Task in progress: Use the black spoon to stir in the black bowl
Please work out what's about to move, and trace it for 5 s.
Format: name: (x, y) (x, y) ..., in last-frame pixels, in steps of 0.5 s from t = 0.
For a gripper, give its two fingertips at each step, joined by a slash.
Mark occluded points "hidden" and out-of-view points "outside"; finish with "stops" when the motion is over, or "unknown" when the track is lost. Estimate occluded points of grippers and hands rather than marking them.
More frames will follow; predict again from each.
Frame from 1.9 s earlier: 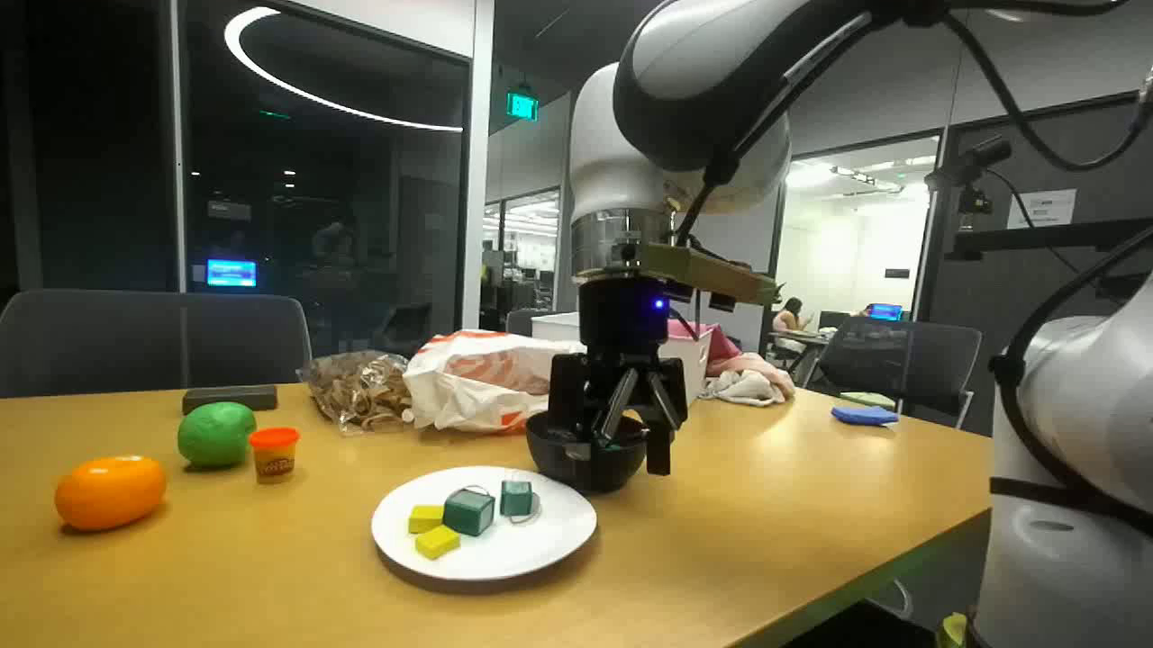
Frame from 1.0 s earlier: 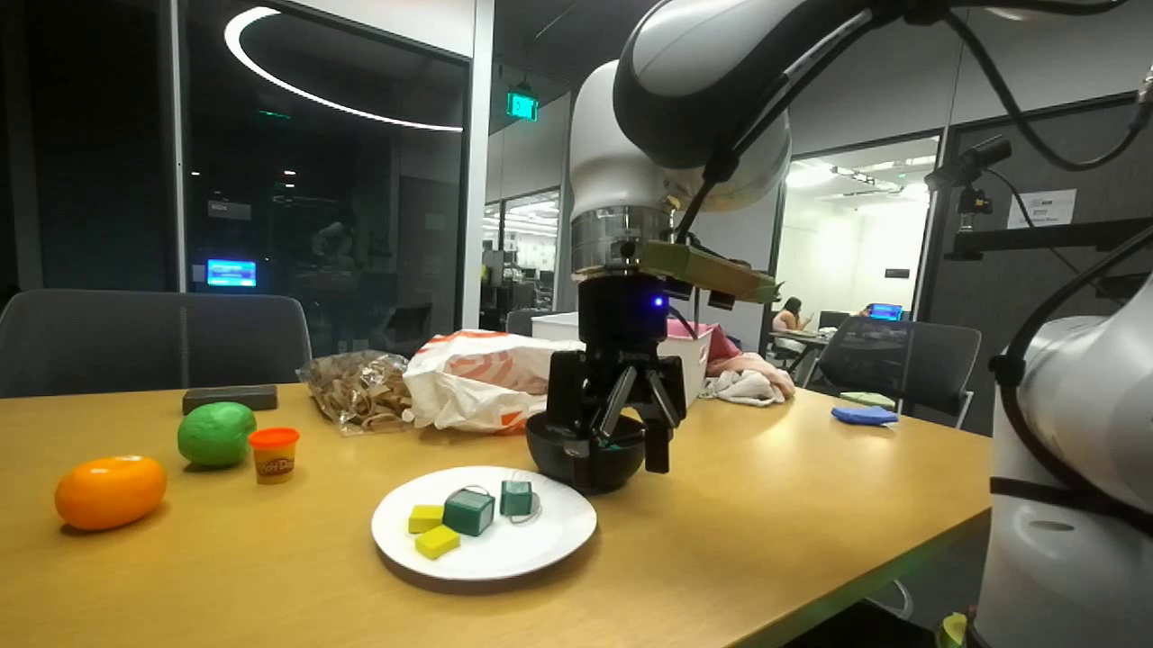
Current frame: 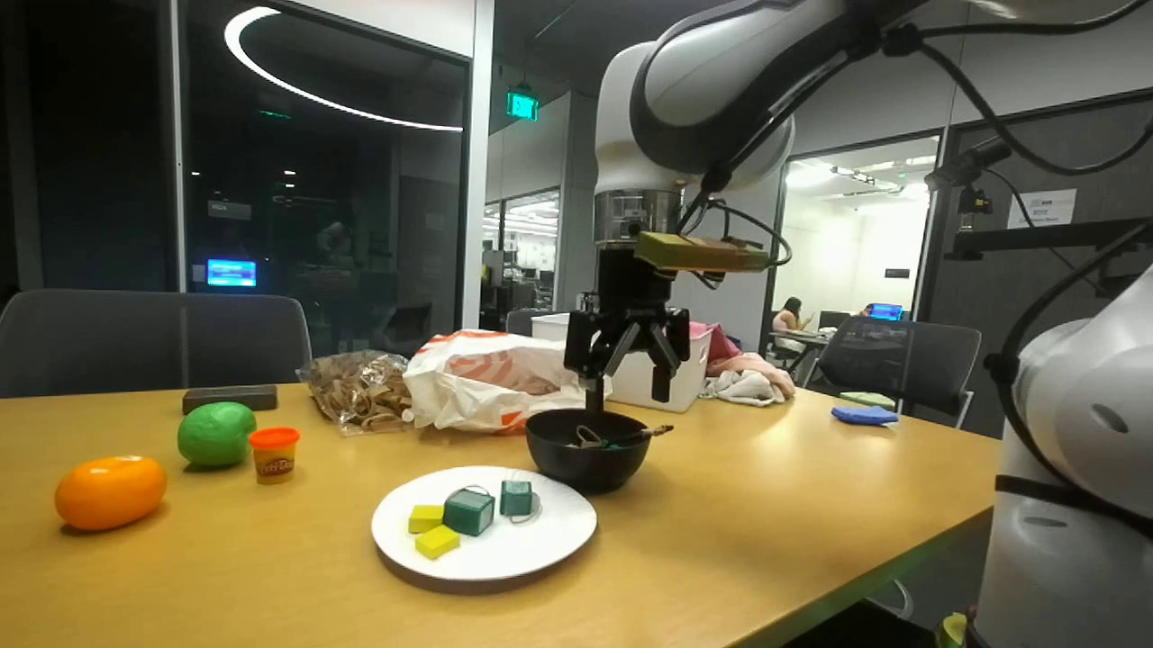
black spoon: (625, 439) (625, 439) (625, 439) (625, 439) (625, 439) (625, 439) (621, 438) (617, 431) (618, 425) (651, 396) (661, 392)
gripper: (657, 401)/(597, 414) (693, 387)/(634, 395) (702, 402)/(647, 404) (687, 426)/(638, 423) (673, 432)/(630, 430) (667, 432)/(632, 428) (659, 439)/(648, 438) (653, 433)/(648, 433) (651, 419)/(646, 420) (686, 396)/(681, 398) (701, 385)/(697, 388)

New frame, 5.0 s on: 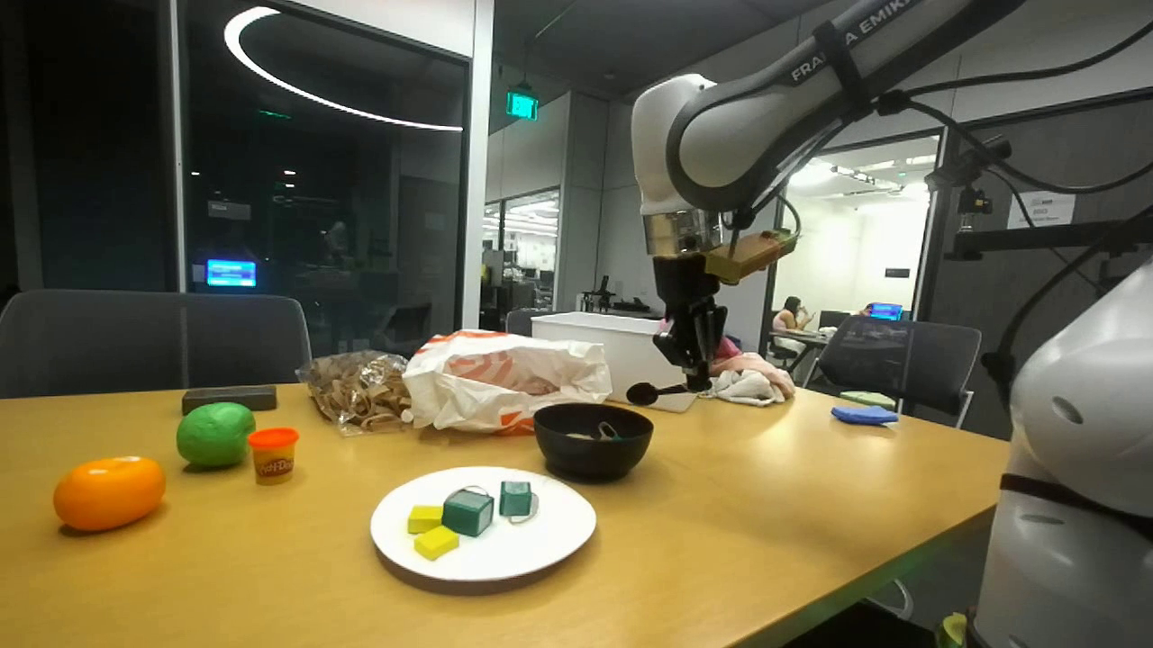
black spoon: (661, 392) (665, 401) (660, 416) (657, 425) (652, 427) (643, 428) (631, 427) (615, 420) (597, 410) (597, 398) (617, 382)
gripper: (701, 385)/(697, 388) (704, 392)/(701, 396) (698, 411)/(695, 414) (699, 413)/(697, 416) (698, 412)/(696, 415) (681, 410)/(679, 413) (663, 408)/(662, 410) (646, 408)/(644, 410) (624, 405)/(622, 407) (627, 372)/(625, 375) (651, 353)/(649, 357)

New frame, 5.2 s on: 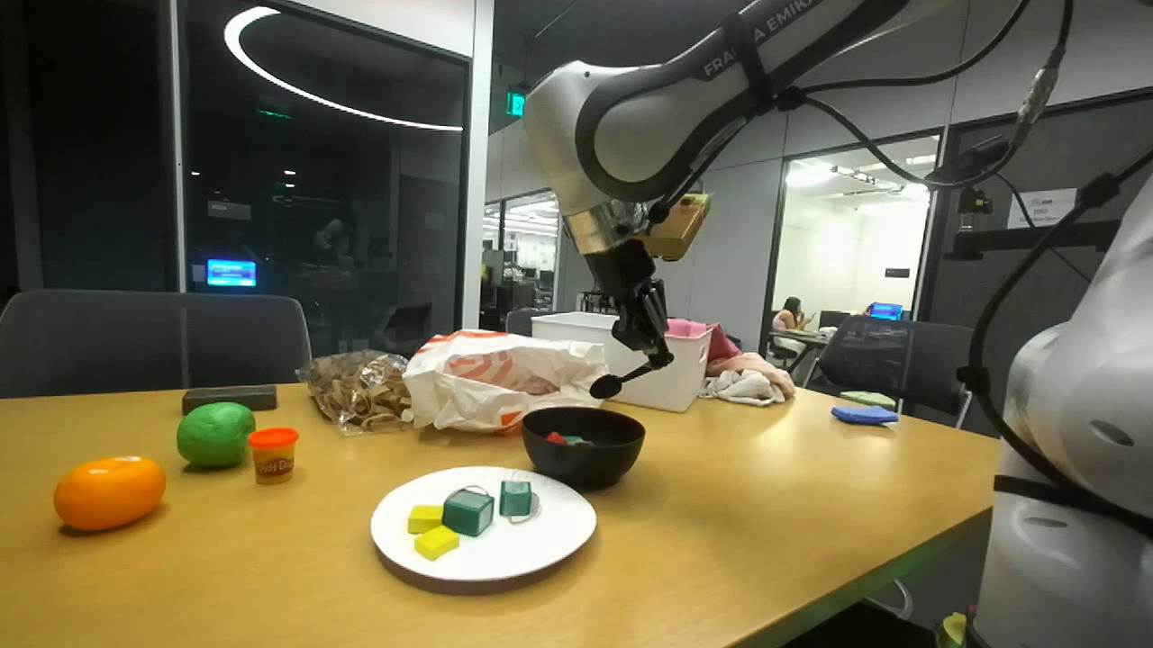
black spoon: (625, 376) (622, 403) (612, 426) (605, 433) (601, 428) (600, 429) (601, 433) (602, 437) (582, 436) (572, 419) (568, 409)
gripper: (662, 358)/(660, 362) (665, 385)/(663, 389) (646, 413)/(644, 416) (638, 421)/(635, 423) (634, 414)/(630, 416) (651, 415)/(647, 417) (643, 413)/(640, 414) (635, 422)/(632, 424) (614, 423)/(610, 424) (603, 406)/(598, 407) (603, 391)/(598, 391)

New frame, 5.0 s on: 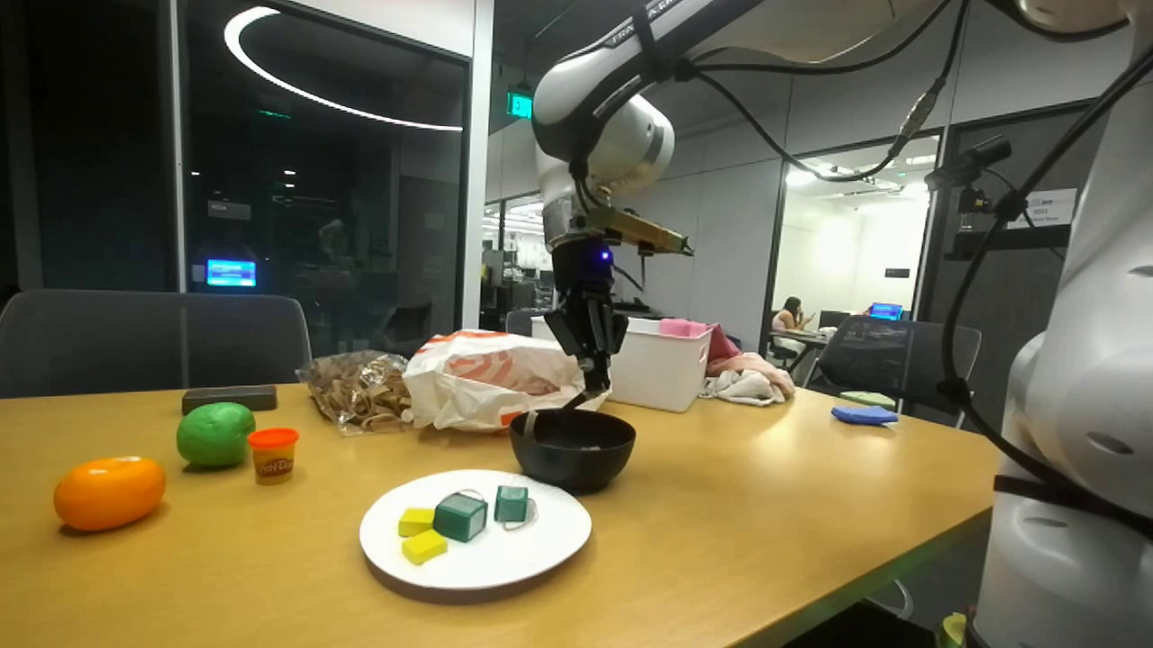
black spoon: (568, 409) (593, 414) (615, 421) (616, 426) (600, 429) (582, 423) (571, 396) (594, 376) (612, 395) (608, 411) (604, 401)
gripper: (603, 391)/(598, 391) (626, 392)/(621, 394) (653, 397)/(648, 399) (650, 404)/(647, 406) (635, 412)/(632, 413) (613, 412)/(610, 413) (605, 381)/(603, 383) (629, 355)/(627, 358) (646, 380)/(644, 384) (644, 395)/(642, 399) (638, 393)/(636, 397)

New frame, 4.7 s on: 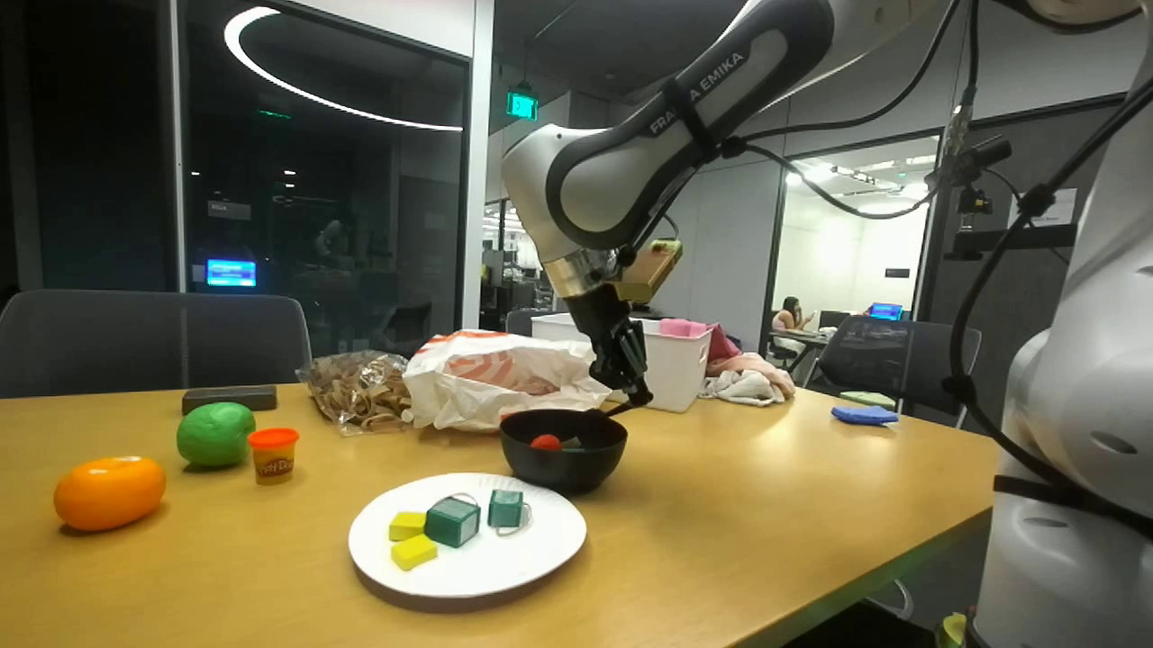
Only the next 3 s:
black spoon: (607, 416) (602, 393) (594, 379) (586, 400) (592, 432) (594, 437) (596, 442)
gripper: (643, 398)/(641, 401) (636, 386)/(633, 390) (629, 362)/(627, 366) (623, 382)/(620, 385) (629, 417)/(626, 420) (630, 421)/(619, 433) (630, 377)/(597, 397)

